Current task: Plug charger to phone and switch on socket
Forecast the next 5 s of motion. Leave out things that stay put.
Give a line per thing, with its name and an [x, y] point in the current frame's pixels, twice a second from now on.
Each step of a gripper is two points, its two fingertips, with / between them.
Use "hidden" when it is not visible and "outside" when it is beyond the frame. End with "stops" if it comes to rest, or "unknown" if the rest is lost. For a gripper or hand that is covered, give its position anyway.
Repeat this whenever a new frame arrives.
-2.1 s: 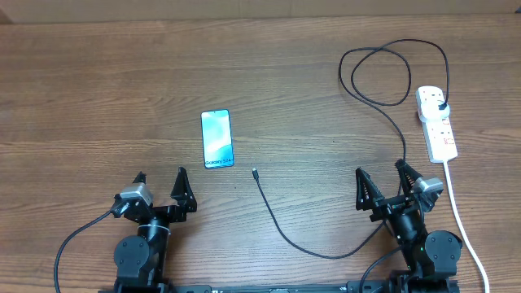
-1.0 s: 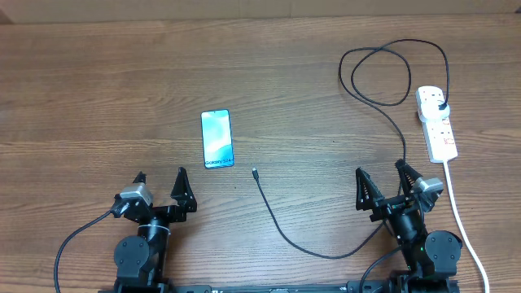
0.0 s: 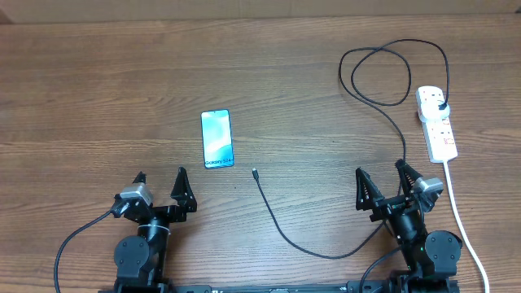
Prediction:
robot's left gripper: [142, 174]/[181, 170] [147, 173]/[186, 171] [153, 169]/[195, 172] [155, 139]/[202, 141] [173, 131]/[218, 137] [183, 132]/[226, 136] [193, 125]/[232, 124] [196, 138]/[232, 133] [195, 132]/[230, 128] [195, 135]/[230, 134] [197, 135]/[231, 134]

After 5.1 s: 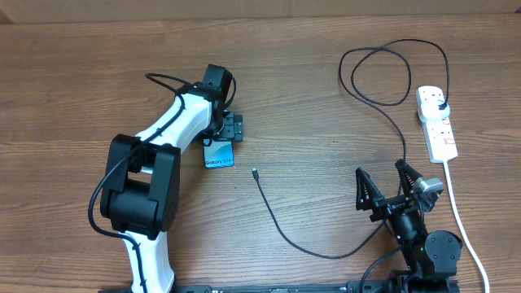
blue-screen smartphone: [217, 139] [217, 140] [217, 140] [217, 136] [217, 126] [241, 129] [242, 153] [244, 164] stops
robot's left gripper: [197, 135]/[231, 134] [199, 136]/[228, 134] [201, 137]/[228, 134] [200, 138]/[227, 136] [204, 123]/[231, 121] [228, 126]/[256, 124] [234, 140]/[262, 134] [242, 142]/[263, 136] [234, 150]/[271, 142] [236, 162]/[273, 156] [231, 168]/[267, 158]
robot's right gripper: [357, 171]/[395, 163] [357, 171]/[395, 163] [357, 171]/[395, 163] [357, 171]/[395, 163] [357, 171]/[395, 163] [357, 171]/[395, 163] [354, 172]/[390, 164] [340, 185]/[356, 177] [339, 186]/[351, 181] [336, 190]/[348, 183] [336, 190]/[348, 183]

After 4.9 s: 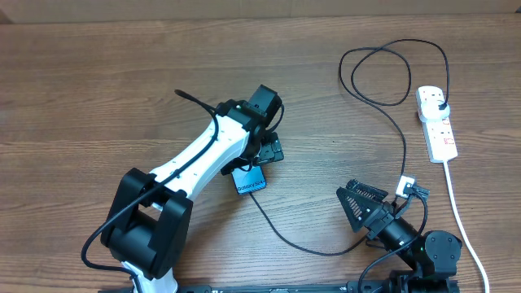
robot's left gripper: [231, 166]/[268, 156] [228, 174]/[263, 161] [227, 177]/[261, 163] [228, 177]/[261, 163] [226, 177]/[260, 164] [225, 176]/[257, 162] [225, 177]/[257, 163] [228, 175]/[253, 164] [228, 175]/[253, 164] [228, 175]/[253, 164] [232, 170]/[257, 160]

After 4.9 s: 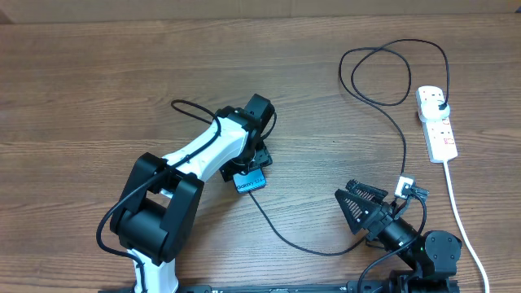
blue-screen smartphone: [243, 164] [251, 144] [231, 138] [227, 137] [217, 137] [210, 138] [223, 133] [234, 126] [233, 127] [233, 128] [237, 129]
robot's left gripper: [230, 173]/[256, 163] [238, 153]/[265, 144] [220, 148]/[246, 135] [220, 147]/[245, 135] [211, 147]/[236, 133] [204, 150]/[229, 136] [215, 146]/[238, 132] [227, 140]/[246, 123] [229, 141]/[247, 120] [228, 142]/[244, 119] [232, 144]/[250, 121]
robot's right gripper: [334, 192]/[348, 183] [332, 195]/[347, 183] [331, 197]/[347, 183] [332, 187]/[354, 174] [308, 173]/[335, 157] [261, 196]/[290, 174] [259, 192]/[290, 170] [265, 198]/[297, 179] [260, 189]/[294, 179] [245, 167]/[278, 163] [244, 155]/[273, 155]

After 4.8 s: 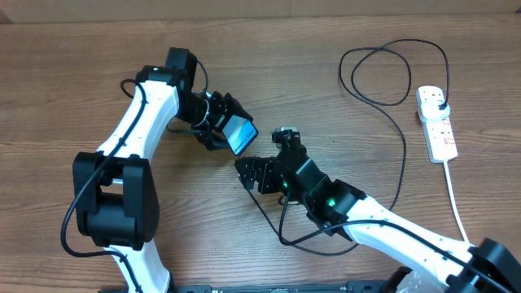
blue-screen smartphone: [233, 129] [243, 130] [252, 132] [262, 133] [265, 137] [265, 138] [265, 138] [265, 138] [278, 133] [289, 118] [288, 100]
robot's left gripper: [232, 142]/[249, 119] [238, 143]/[256, 121] [252, 146]/[272, 125] [257, 146]/[277, 125] [258, 148]/[278, 127] [257, 147]/[277, 127] [257, 147]/[277, 127] [257, 146]/[277, 126] [256, 148]/[285, 124] [239, 123]/[275, 109] [225, 126]/[248, 120]
robot's right gripper: [240, 163]/[271, 161] [251, 146]/[279, 149] [257, 143]/[283, 148] [263, 141]/[282, 147] [266, 139]/[278, 143] [269, 141]/[276, 144] [269, 141]/[275, 143] [271, 142]/[272, 142] [278, 142]/[279, 142] [305, 130]/[305, 130] [300, 110]/[300, 110]

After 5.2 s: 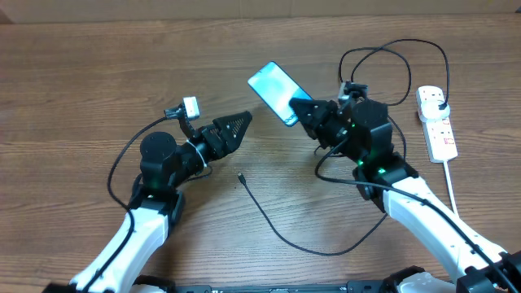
blue-screen smartphone: [280, 94] [250, 101] [237, 113] [236, 110] [233, 109] [226, 116] [236, 92] [245, 100] [249, 103] stops
robot's left gripper: [233, 122]/[250, 115] [241, 109]/[247, 99] [247, 111]/[249, 101] [247, 109]/[248, 105] [246, 105]/[246, 104] [235, 115]/[235, 115] [246, 85]/[246, 85] [255, 100]/[255, 99] [262, 103]/[262, 102] stops
robot's right gripper: [290, 106]/[290, 106] [262, 113]/[262, 113] [252, 123]/[252, 123] [252, 119]/[252, 119] [249, 117]/[257, 125] [267, 109]/[290, 115] [266, 143]/[296, 138] [274, 164]/[308, 158] [278, 170]/[312, 163] [264, 175]/[295, 162] [245, 192]/[269, 174]

